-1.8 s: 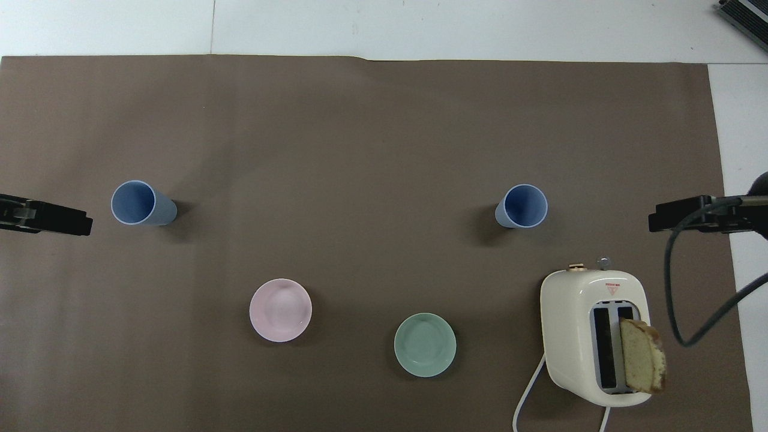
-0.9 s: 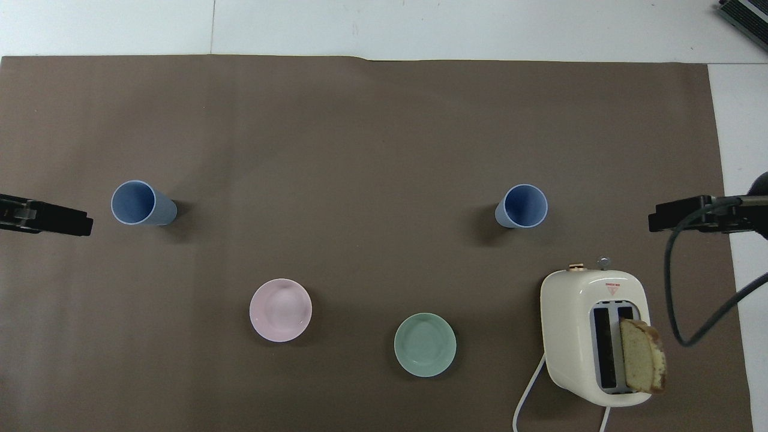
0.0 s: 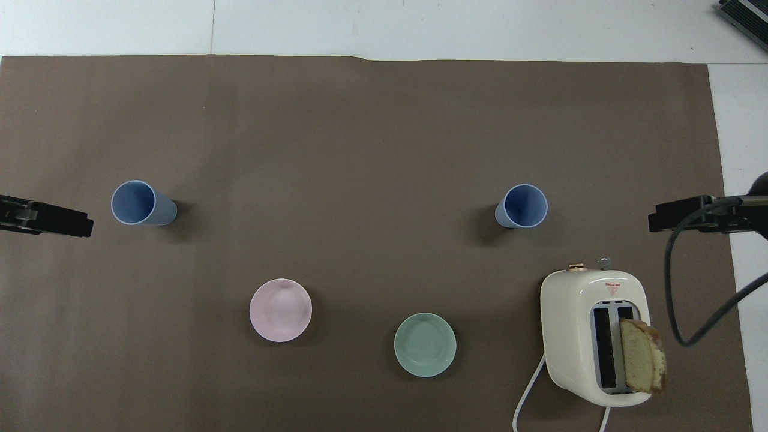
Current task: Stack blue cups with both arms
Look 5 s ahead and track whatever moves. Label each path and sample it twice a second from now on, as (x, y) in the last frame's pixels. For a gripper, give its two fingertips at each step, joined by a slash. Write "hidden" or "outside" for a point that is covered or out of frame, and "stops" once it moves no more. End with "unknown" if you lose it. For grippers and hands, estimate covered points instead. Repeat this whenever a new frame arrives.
blue cup: (143, 204) (143, 204) (143, 204) (143, 204) (143, 204) (132, 186) (188, 175) (280, 189) (353, 204) (358, 203) (363, 203)
robot's left gripper: (85, 221)/(16, 213) (83, 201)/(22, 201) (106, 195)/(54, 199) (141, 208)/(96, 213) (133, 209)/(113, 212) (108, 187)/(106, 188) (152, 176)/(149, 176) (283, 194)/(280, 195) (335, 205)/(333, 206) (346, 209)/(344, 209) (348, 194)/(323, 203)

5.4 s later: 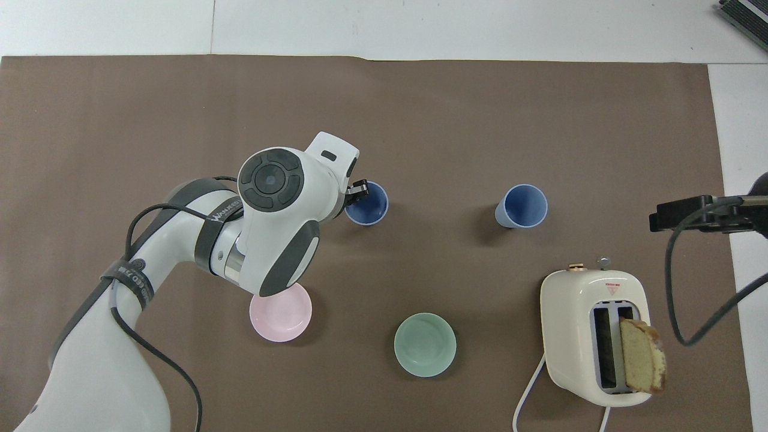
blue cup: (522, 206) (522, 206) (522, 206) (522, 206) (522, 206) (522, 206) (522, 207) (522, 208) (522, 210) (501, 180) (458, 180)
robot's left gripper: (306, 172)/(260, 187) (215, 174)/(161, 181) (160, 185)/(103, 183) (116, 208)/(48, 202) (96, 220)/(26, 210) (91, 221)/(21, 214) (74, 223)/(2, 217) stops
robot's right gripper: (723, 224)/(656, 222) (693, 209)/(631, 207) (618, 199)/(567, 197) (570, 204)/(525, 202) (575, 207)/(530, 205) (566, 211)/(528, 208) (552, 211)/(536, 210) (543, 210)/(541, 210) (536, 199)/(534, 199) (515, 177)/(513, 177) (445, 184)/(442, 184)

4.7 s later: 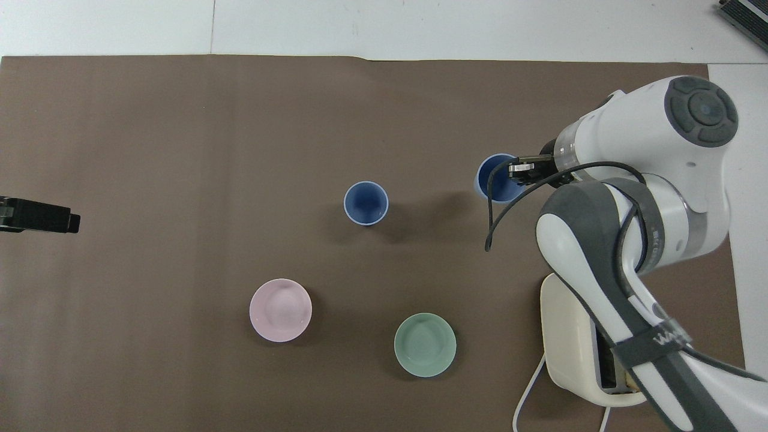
blue cup: (500, 179) (439, 181) (395, 189) (366, 195) (366, 197) stops
robot's right gripper: (494, 179)/(491, 178) (427, 188)/(424, 187) (396, 201)/(394, 201) (394, 200)/(391, 199) (393, 201)/(390, 200) (392, 202)/(389, 202) (400, 203)/(380, 198) (432, 198)/(384, 187) (511, 186)/(456, 178) (609, 196)/(547, 196) (704, 208)/(635, 216)

